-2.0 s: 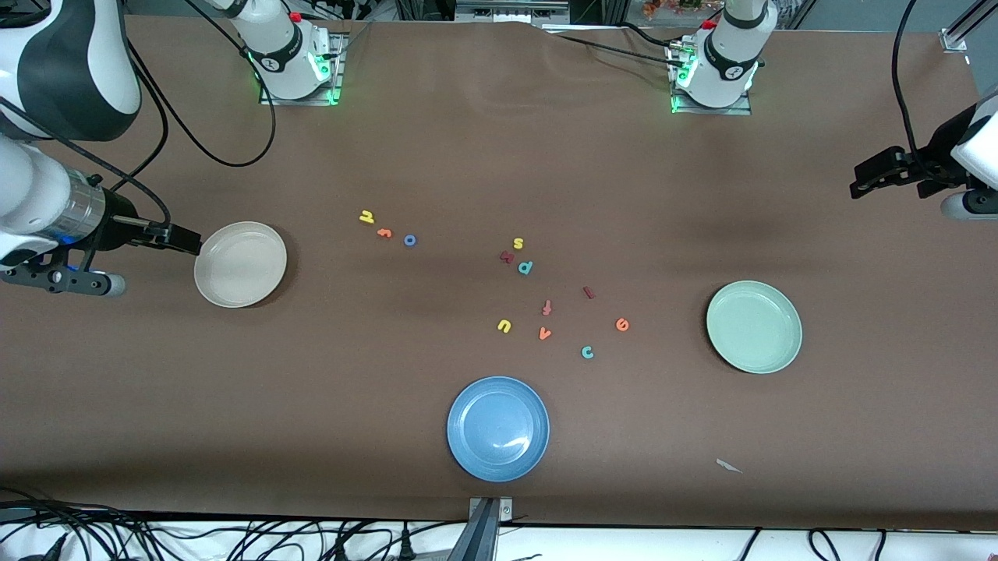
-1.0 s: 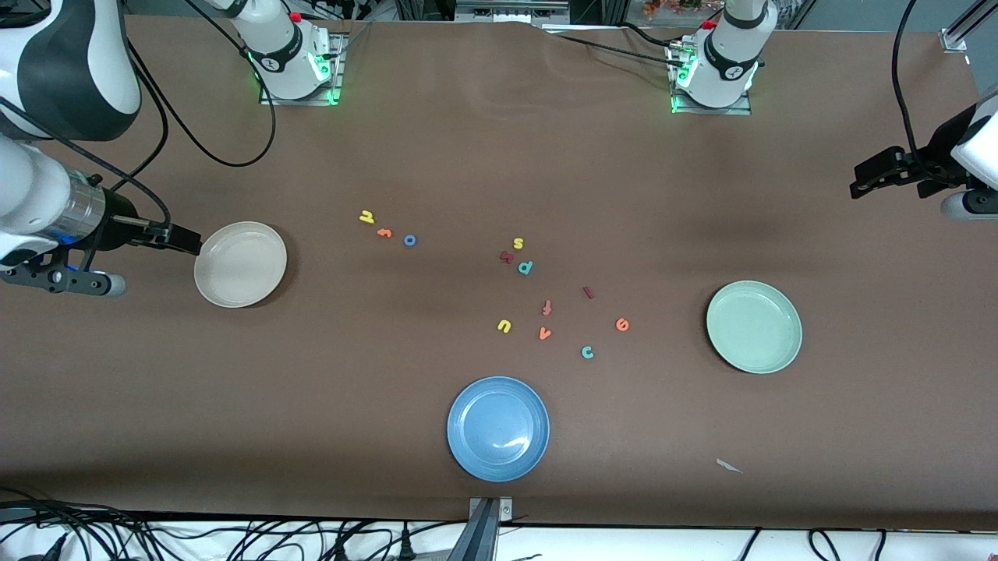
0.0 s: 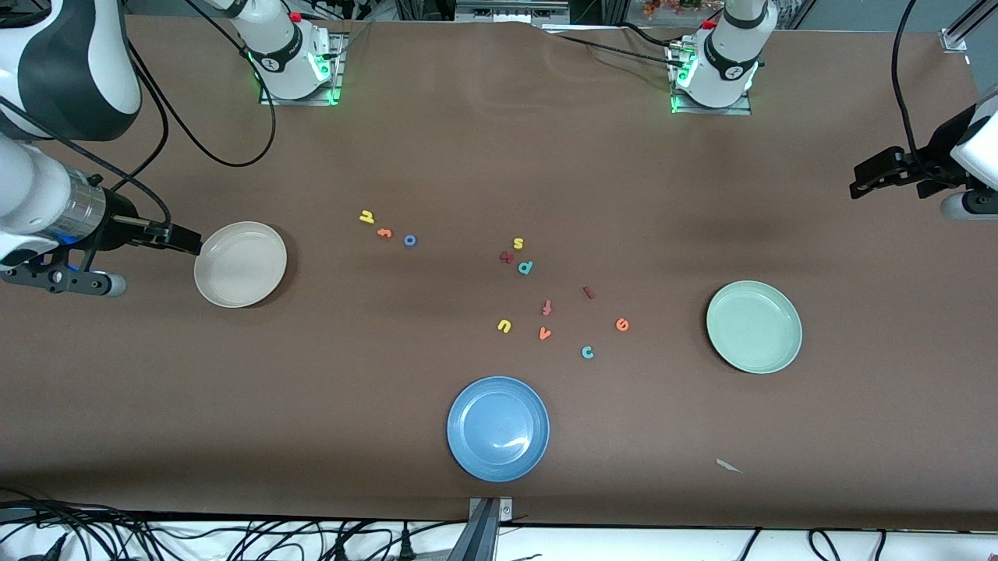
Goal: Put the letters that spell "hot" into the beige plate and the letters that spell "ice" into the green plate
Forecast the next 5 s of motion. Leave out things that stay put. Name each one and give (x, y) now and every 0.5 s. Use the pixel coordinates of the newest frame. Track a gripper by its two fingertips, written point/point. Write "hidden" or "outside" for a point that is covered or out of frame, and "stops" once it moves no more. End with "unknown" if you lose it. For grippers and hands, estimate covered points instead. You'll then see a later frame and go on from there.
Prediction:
robot's left gripper: (854, 192)/(916, 191) (854, 192)/(916, 191) (854, 192)/(916, 191) (853, 192)/(916, 192) (853, 192)/(915, 192) (853, 193)/(915, 192) (852, 195)/(914, 194) (846, 196)/(908, 196) (842, 198)/(904, 199) (778, 223)/(836, 223) (714, 258)/(767, 255)

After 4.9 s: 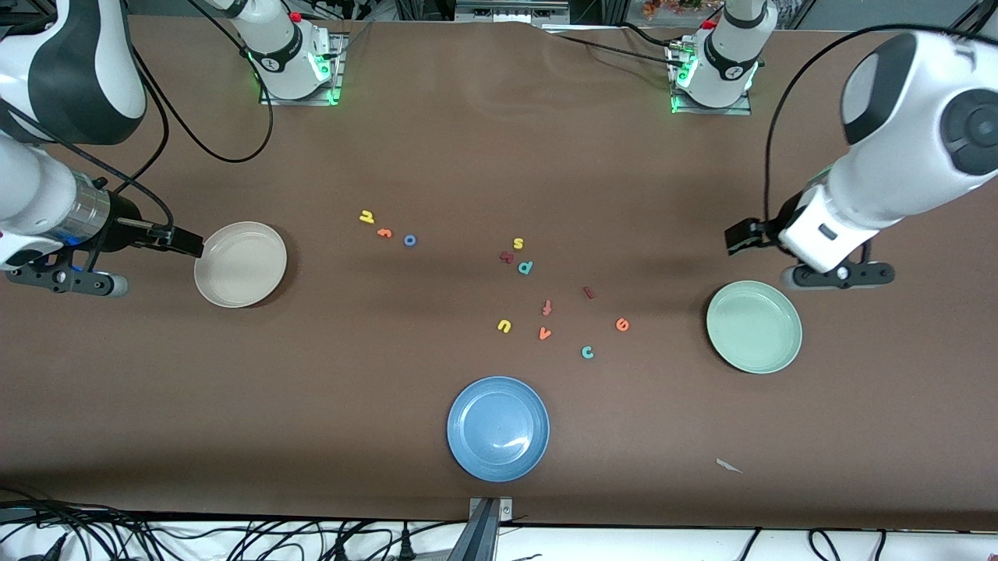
robot's left gripper: (733, 248)/(788, 246) (668, 279)/(716, 270) (624, 297)/(666, 284) (594, 307)/(632, 291) (583, 304)/(619, 287) (578, 301)/(609, 284) (578, 299)/(598, 287) (582, 299)/(596, 290) stops
robot's right gripper: (145, 243)/(199, 252) (149, 241)/(204, 249) (177, 240)/(231, 247) (286, 240)/(334, 245) (343, 243)/(385, 243) (355, 245)/(391, 242) (368, 237)/(400, 235) stops

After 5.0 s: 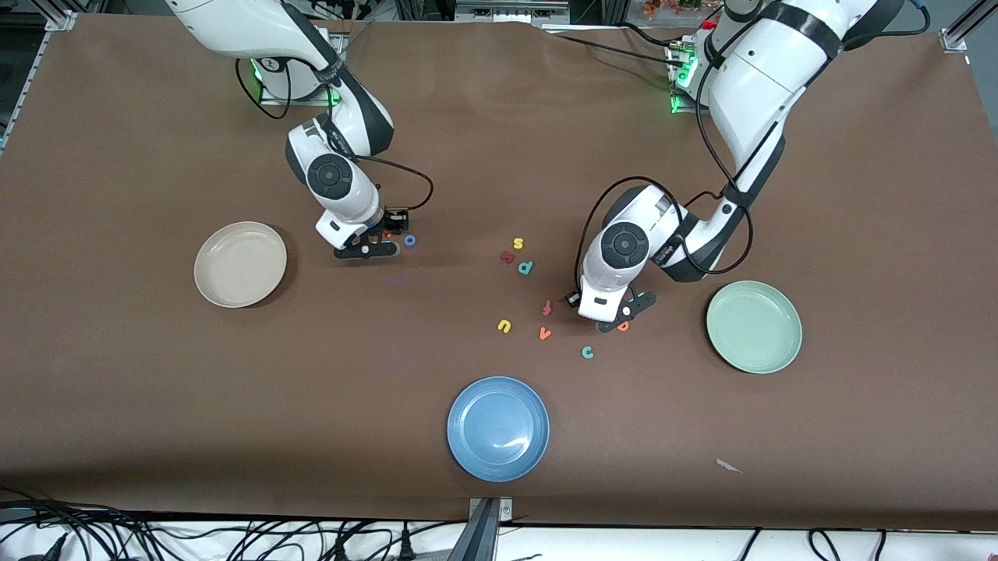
orange letter t: (384, 234) (384, 234) (384, 234) hidden hidden hidden hidden hidden (226, 271) stops
robot's left gripper: (586, 296)/(591, 293) (588, 297)/(591, 295) (597, 302)/(601, 300) (642, 311)/(646, 310) (700, 321)/(704, 321) (751, 327)/(756, 328) (747, 325)/(778, 331) (692, 322)/(735, 322) (644, 322)/(685, 314) (615, 323)/(654, 312) (604, 327)/(638, 315)
robot's right gripper: (373, 232)/(399, 230) (374, 232)/(398, 230) (375, 234)/(399, 232) (380, 234)/(395, 233) (381, 235)/(394, 234) (375, 235)/(389, 235) (295, 249)/(310, 249) (218, 267)/(233, 264) (213, 272)/(230, 269) (222, 267)/(259, 261) (297, 239)/(333, 240)

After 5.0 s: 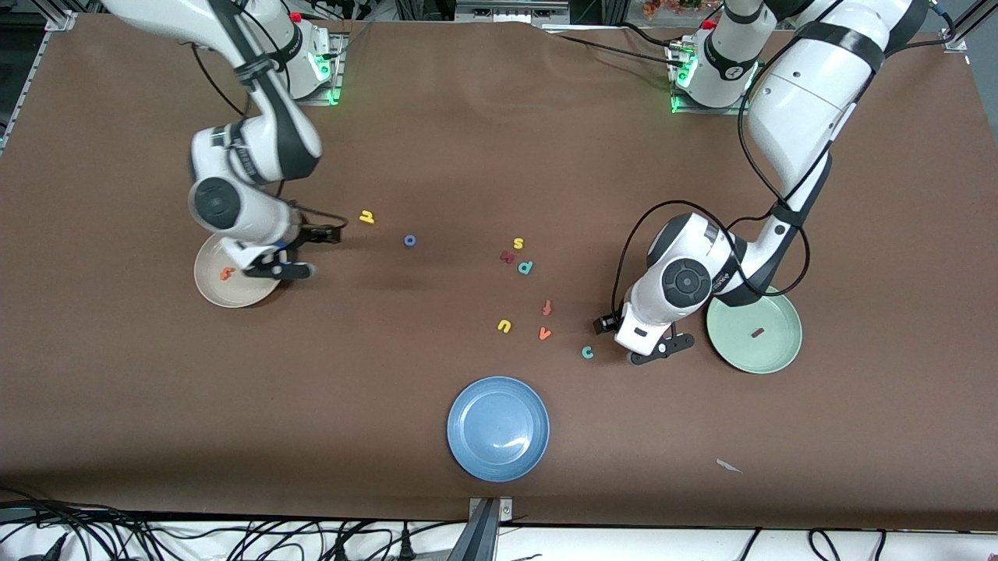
robot's left gripper: (604, 326)/(638, 315) (605, 329)/(631, 320) (608, 328)/(629, 321) (610, 328)/(628, 321) (613, 327)/(627, 322) (615, 326)/(627, 322) (620, 329)/(631, 325) (676, 333)/(689, 330) (727, 324)/(741, 324) (736, 321)/(763, 327) (729, 319)/(771, 328)
robot's right gripper: (296, 239)/(332, 240) (337, 224)/(371, 225) (344, 221)/(376, 222) (348, 220)/(378, 221) (355, 219)/(378, 220) (358, 219)/(376, 220) (359, 219)/(376, 220) (358, 218)/(375, 219) (344, 221)/(361, 222) (351, 222)/(368, 223) (361, 219)/(378, 220)

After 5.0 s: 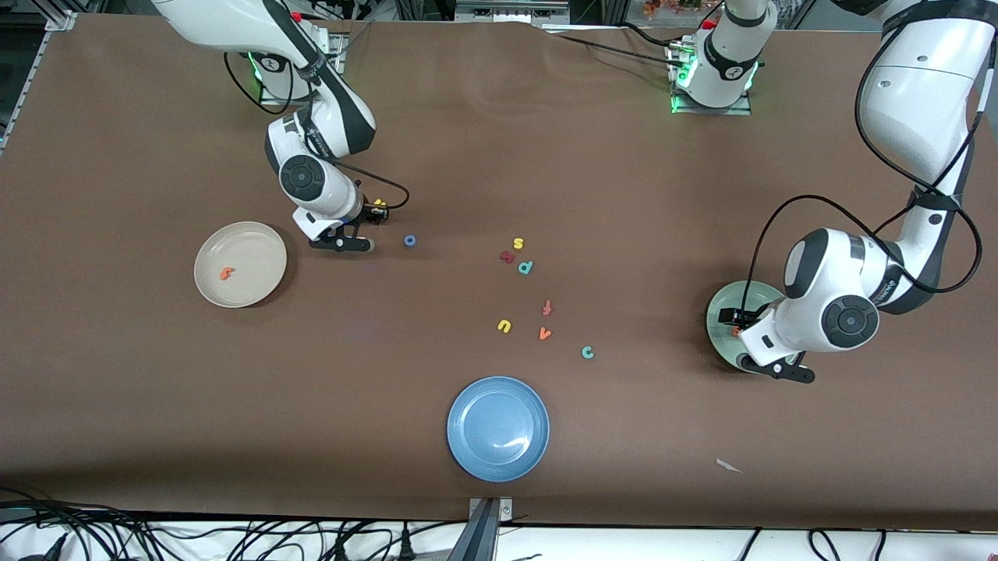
robot's left gripper: (729, 319)/(772, 328) (716, 320)/(760, 327) (670, 316)/(713, 318) (628, 323)/(670, 316) (595, 326)/(634, 313) (578, 342)/(615, 325) (576, 354)/(612, 336) (576, 355)/(608, 339) (579, 355)/(606, 341) stops
robot's right gripper: (361, 219)/(378, 220) (368, 215)/(384, 217) (367, 210)/(383, 214) (365, 205)/(380, 212) (366, 208)/(381, 215) (370, 208)/(384, 215) (370, 208)/(384, 215) (370, 208)/(385, 215) (373, 207)/(387, 214) (381, 211)/(382, 211) (381, 210)/(381, 210)

